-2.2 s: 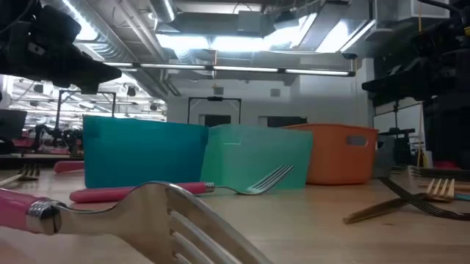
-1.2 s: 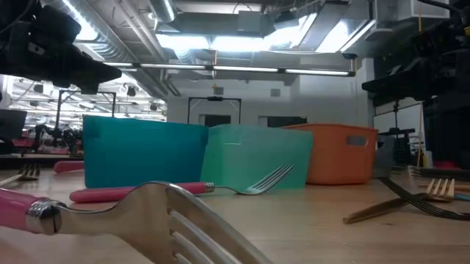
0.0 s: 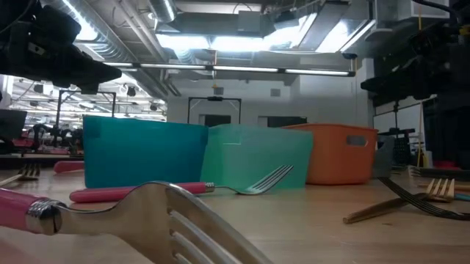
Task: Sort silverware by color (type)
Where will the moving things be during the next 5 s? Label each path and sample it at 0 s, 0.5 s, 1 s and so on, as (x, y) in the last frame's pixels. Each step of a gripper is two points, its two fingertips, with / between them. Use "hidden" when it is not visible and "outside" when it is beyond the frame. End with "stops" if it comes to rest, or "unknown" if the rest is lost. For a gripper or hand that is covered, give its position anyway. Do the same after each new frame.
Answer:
robot's right gripper: (368, 82)/(364, 85) (363, 59)/(361, 64) (367, 38)/(369, 44) (376, 26)/(381, 29) (375, 9)/(382, 11) (375, 16)/(382, 17) (358, 74)/(364, 74) (359, 115)/(365, 115) (368, 137)/(374, 137) (378, 162)/(385, 162) (371, 162)/(378, 162)

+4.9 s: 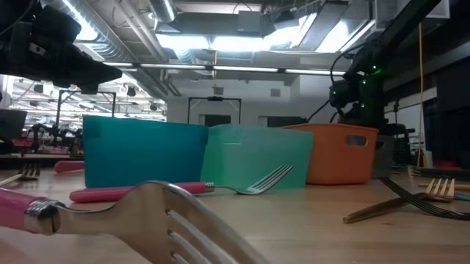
orange-handled fork: (383, 170) (383, 170) (383, 170) (383, 170) (389, 171) (390, 171) (376, 152) (359, 123) (335, 98) (321, 120) hidden
robot's right gripper: (371, 162)/(378, 162) (373, 168)/(379, 168) (371, 170)/(377, 169) (371, 171)/(377, 170) (375, 173)/(376, 173) (376, 173)/(376, 173) (364, 156)/(364, 156) (347, 121)/(347, 121) (322, 93)/(322, 93) (310, 116)/(310, 116) (319, 142)/(319, 142)

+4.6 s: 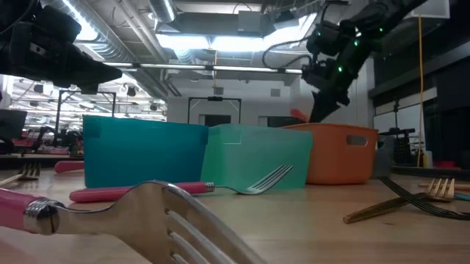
robot's right gripper: (312, 124)/(312, 124) (320, 144)/(320, 144) (321, 144)/(321, 144) (321, 144)/(321, 144) (321, 144)/(322, 145) (320, 144)/(323, 145) (320, 144)/(323, 145) (320, 144)/(323, 145) (320, 144)/(323, 145) (320, 100)/(322, 103) (364, 66)/(365, 73)

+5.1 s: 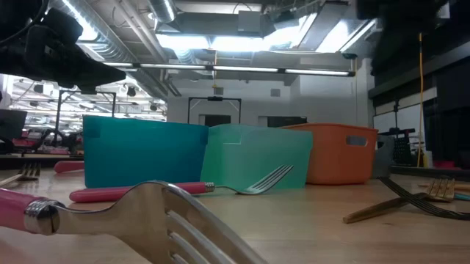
copper fork: (464, 187) (464, 187) (464, 187) (464, 187) (464, 187) (463, 187) (463, 188) (419, 147) (375, 106) (330, 65) (311, 111)
robot's right gripper: (378, 64)/(378, 71) outside outside outside outside outside outside outside (404, 61)/(404, 61) (319, 62)/(319, 62) (305, 111)/(305, 111)

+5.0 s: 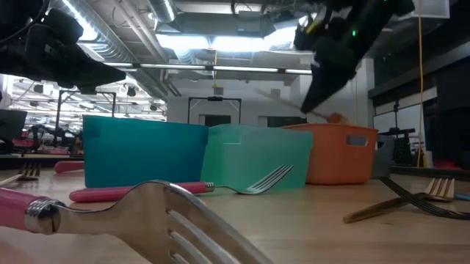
robot's left gripper: (125, 77)/(125, 77) (125, 77)/(125, 77) (125, 77)/(125, 77) (125, 77)/(125, 77) (125, 77)/(125, 77) (125, 77)/(125, 77) (129, 56)/(129, 56) (143, 32)/(143, 32) (123, 83)/(123, 83) (114, 108)/(116, 108) (107, 120)/(115, 120)
robot's right gripper: (305, 111)/(305, 111) (304, 139)/(304, 139) (308, 163)/(308, 163) (306, 163)/(307, 162) (308, 165)/(309, 163) (305, 153)/(306, 151) (320, 109)/(320, 105) (348, 53)/(347, 51) (359, 37)/(358, 39) (357, 52)/(355, 55) (358, 56)/(356, 59)

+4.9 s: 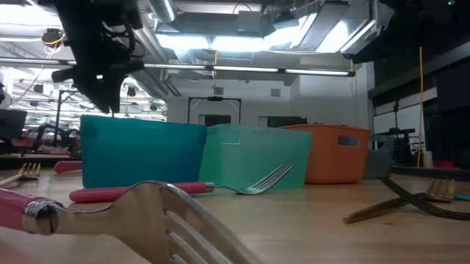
pink-handled fork: (98, 166) (98, 166) (98, 166) (93, 166) (97, 166) (131, 143) (165, 121) (199, 98) (234, 75) (246, 106) (239, 135)
robot's left gripper: (109, 115)/(117, 115) (89, 142)/(98, 144) (91, 155)/(100, 158) (89, 168)/(97, 171) (91, 169)/(94, 170) (96, 167)/(97, 167) (162, 130)/(163, 130) (228, 92)/(228, 92) (246, 72)/(246, 72) (255, 106)/(255, 106) (248, 143)/(248, 143)

